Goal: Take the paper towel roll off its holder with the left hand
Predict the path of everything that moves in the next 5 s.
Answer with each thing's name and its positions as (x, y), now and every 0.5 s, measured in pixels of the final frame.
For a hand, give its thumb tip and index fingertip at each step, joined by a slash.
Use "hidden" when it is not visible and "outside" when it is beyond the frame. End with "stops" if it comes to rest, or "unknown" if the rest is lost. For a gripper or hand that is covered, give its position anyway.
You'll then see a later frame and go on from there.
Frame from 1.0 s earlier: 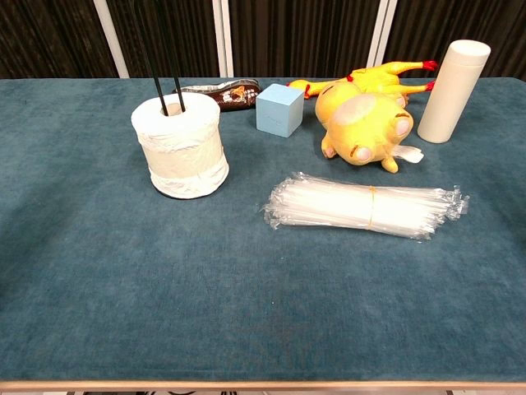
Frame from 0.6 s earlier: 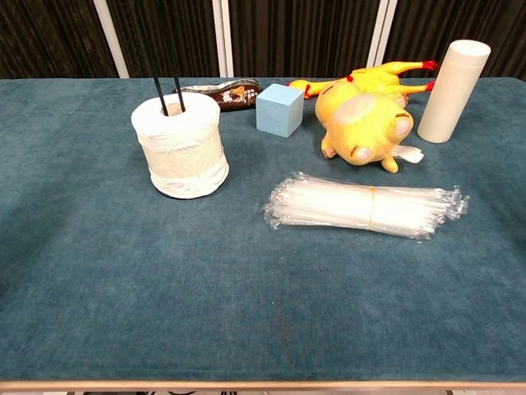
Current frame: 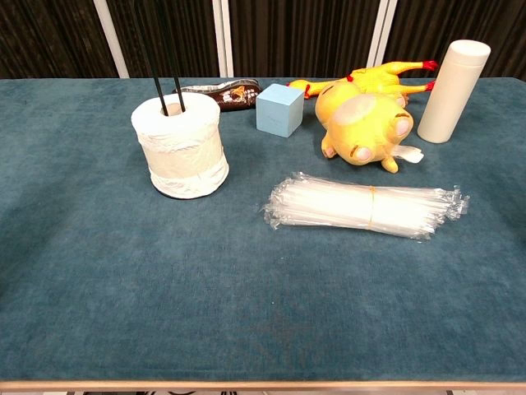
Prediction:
white paper towel roll: (181, 145) (181, 145) (181, 145) (181, 145) (183, 145) (191, 140) (196, 135) (197, 131) (201, 99) (215, 29) hidden
black wire towel holder: (176, 110) (176, 110) (176, 110) (176, 110) (177, 110) (186, 108) (192, 106) (194, 104) (202, 102) (216, 101) (212, 103)
left robot hand: outside outside outside (75, 149)/(71, 103) (130, 151)/(124, 105) (171, 150)/(161, 101) (190, 148)/(176, 96) (196, 143)/(181, 91) (200, 109)/(181, 59) (210, 27)/(186, 10) outside

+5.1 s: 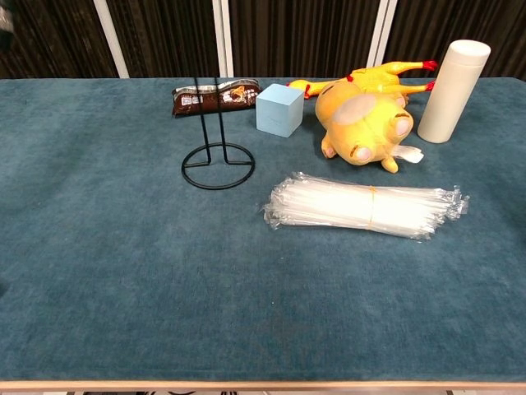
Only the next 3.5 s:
white paper towel roll: hidden hidden hidden (27, 141) (30, 168) stops
left robot hand: outside outside outside (5, 158)/(2, 86) (12, 174)/(5, 111) outside outside outside

